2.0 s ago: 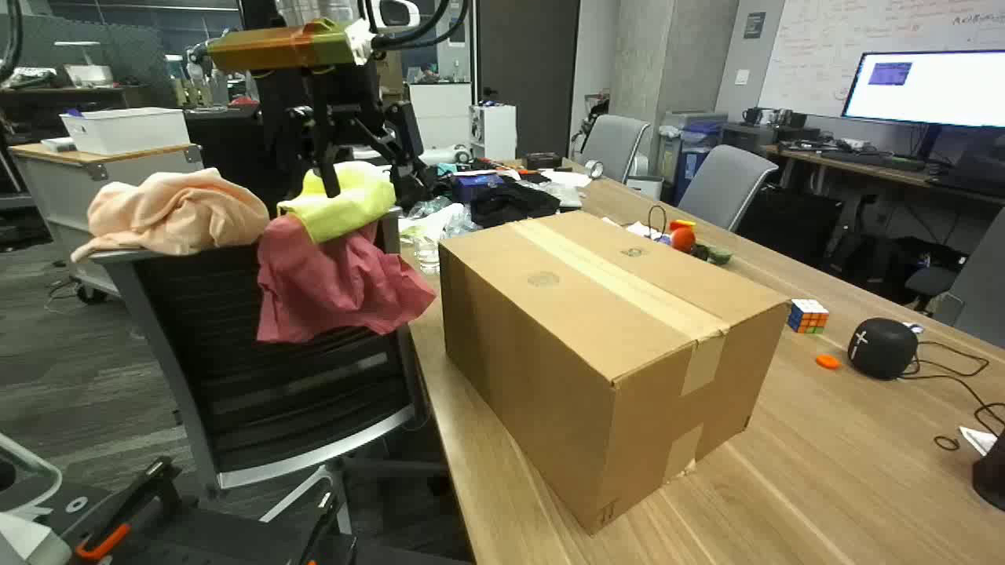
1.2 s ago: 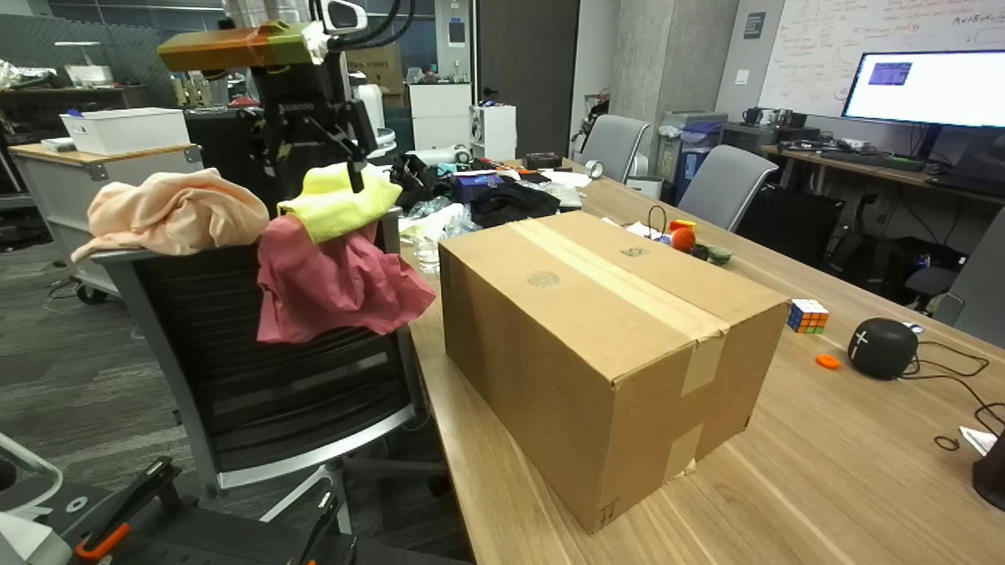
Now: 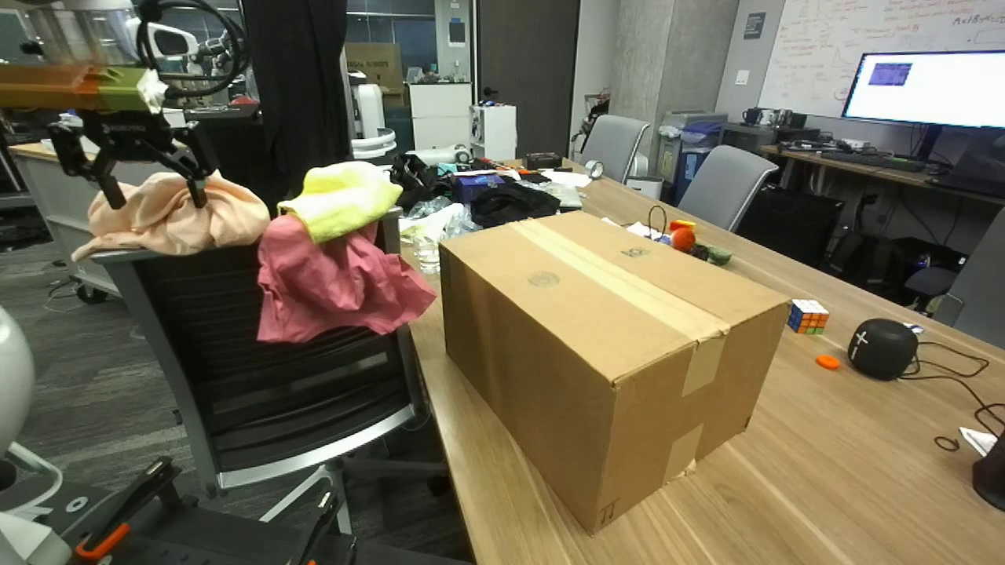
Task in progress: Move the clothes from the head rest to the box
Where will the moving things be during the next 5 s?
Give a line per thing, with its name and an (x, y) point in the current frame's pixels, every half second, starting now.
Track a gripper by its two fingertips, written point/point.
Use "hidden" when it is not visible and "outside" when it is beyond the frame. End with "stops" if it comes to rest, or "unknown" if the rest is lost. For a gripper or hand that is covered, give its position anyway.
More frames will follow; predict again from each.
peach cloth: (176, 215) (175, 211) (174, 213) (174, 213) (181, 206) (209, 164) (242, 104) (271, 66) (388, 72) (504, 77) (606, 90)
gripper: (201, 204)/(125, 207) (181, 203)/(107, 208) (186, 215)/(146, 220) (191, 220)/(189, 220) (197, 204)/(195, 205) (219, 102)/(218, 102) (233, 21)/(232, 21) outside outside outside outside

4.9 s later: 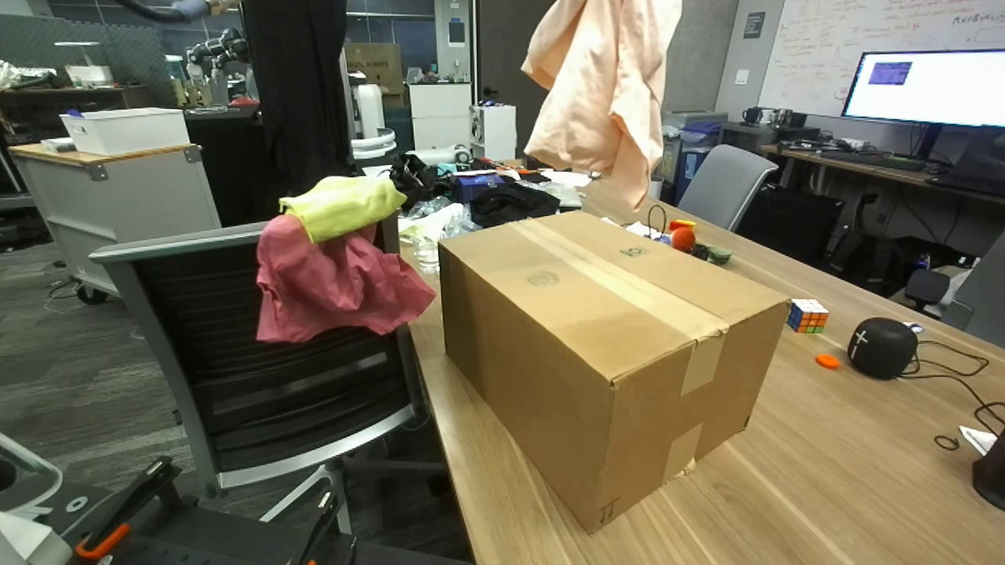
peach cloth: (605, 82) (613, 144) (621, 206) (628, 256) stops
gripper: outside outside outside (524, 56)/(483, 71) (410, 100)/(363, 112) (354, 124)/(297, 134) (343, 151)/(284, 161) (338, 173)/(280, 181) (339, 190)/(283, 197) (340, 198)/(284, 205) (341, 206)/(286, 213)

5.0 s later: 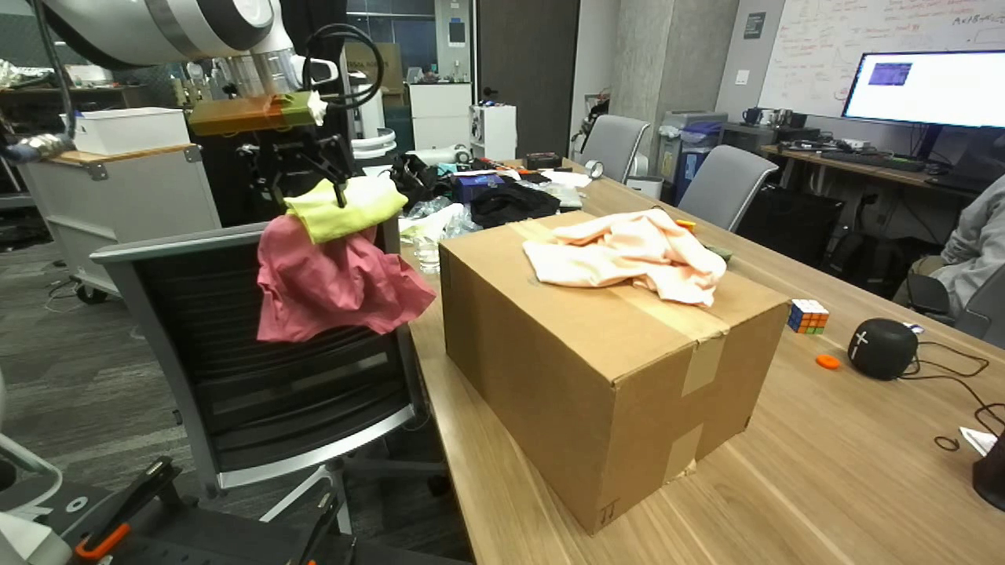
yellow cloth: (344, 207) (345, 209) (343, 206) (333, 185) (316, 143) (341, 99) (448, 50) (539, 49) (585, 74) (588, 149) (581, 222)
gripper: (341, 206)/(286, 213) (336, 212)/(298, 218) (323, 214)/(315, 215) (319, 186)/(312, 187) (315, 116)/(308, 118) (337, 75)/(330, 76) (438, 18)/(431, 21) outside (561, 54)/(556, 57) (585, 73)/(579, 77) (589, 70)/(566, 88)

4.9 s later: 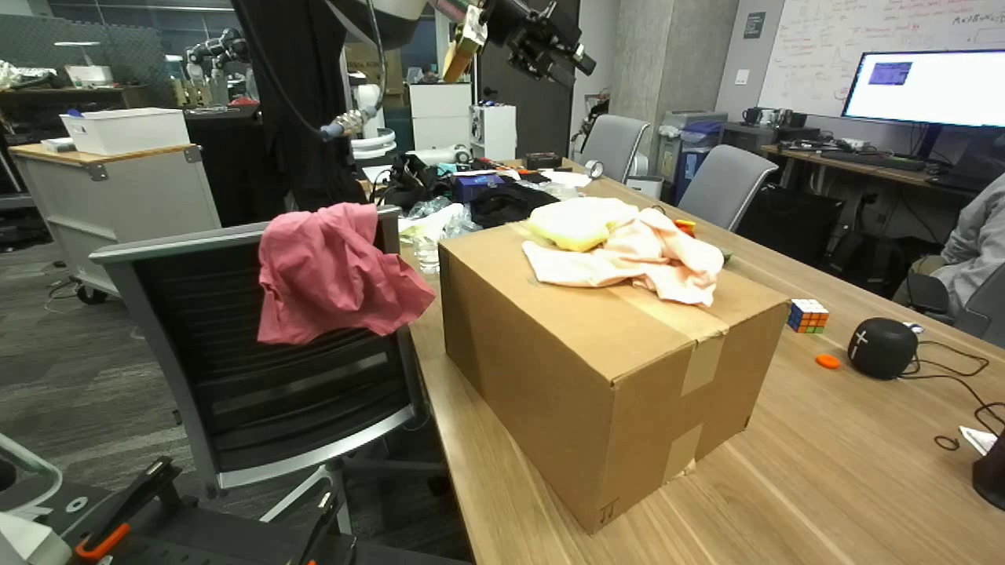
gripper: (591, 69)/(572, 84) (560, 96)/(529, 118) (482, 125)/(444, 140) (418, 147)/(369, 157) (363, 179)/(310, 189) (325, 196)/(269, 206) (319, 200)/(264, 210) (322, 211)/(268, 219) (325, 211)/(272, 220) (327, 215)/(274, 224) (327, 218)/(282, 225)

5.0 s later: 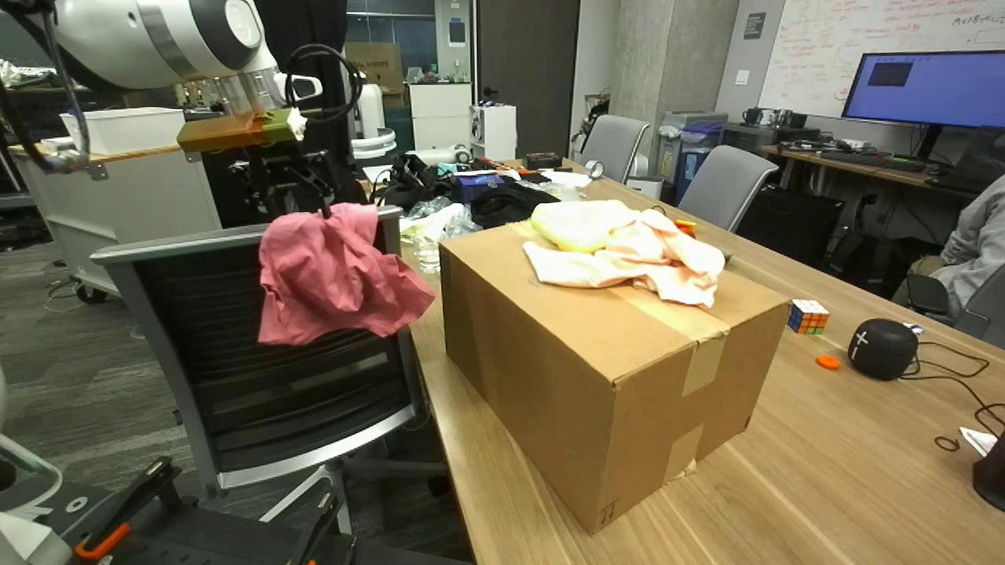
pink cloth: (336, 276) (331, 276) (330, 274) (332, 242) (338, 185) (352, 136) (391, 116) (465, 104) (563, 84) (628, 103) (639, 176)
gripper: (327, 218)/(282, 225) (323, 219)/(307, 222) (324, 217)/(316, 218) (325, 176)/(317, 178) (332, 100)/(324, 103) (352, 44)/(344, 46) (387, 36)/(379, 38) (468, 18)/(460, 21) outside outside outside

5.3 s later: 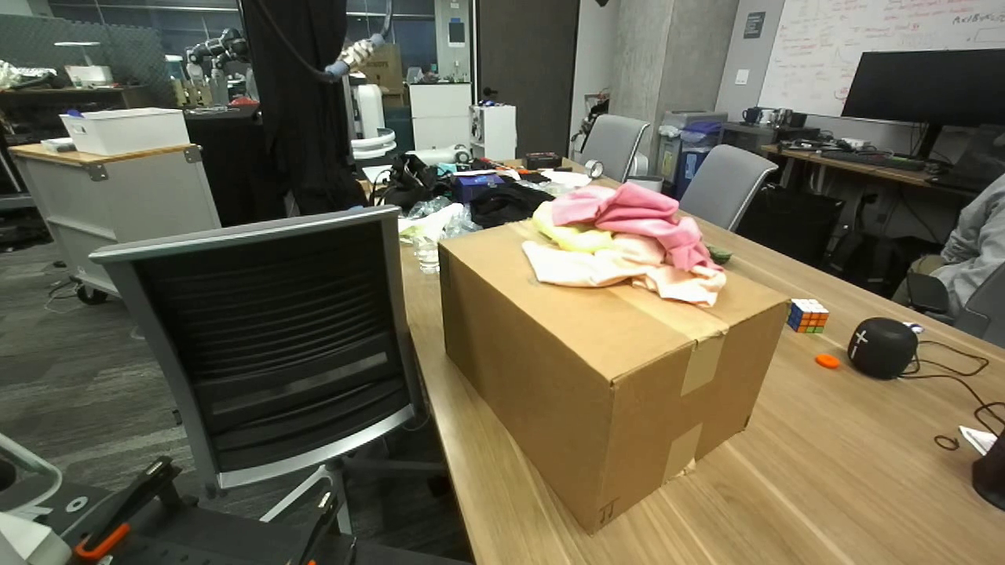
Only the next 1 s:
gripper: outside/(609, 0) (580, 20)/(532, 38) (540, 16)/(474, 28)

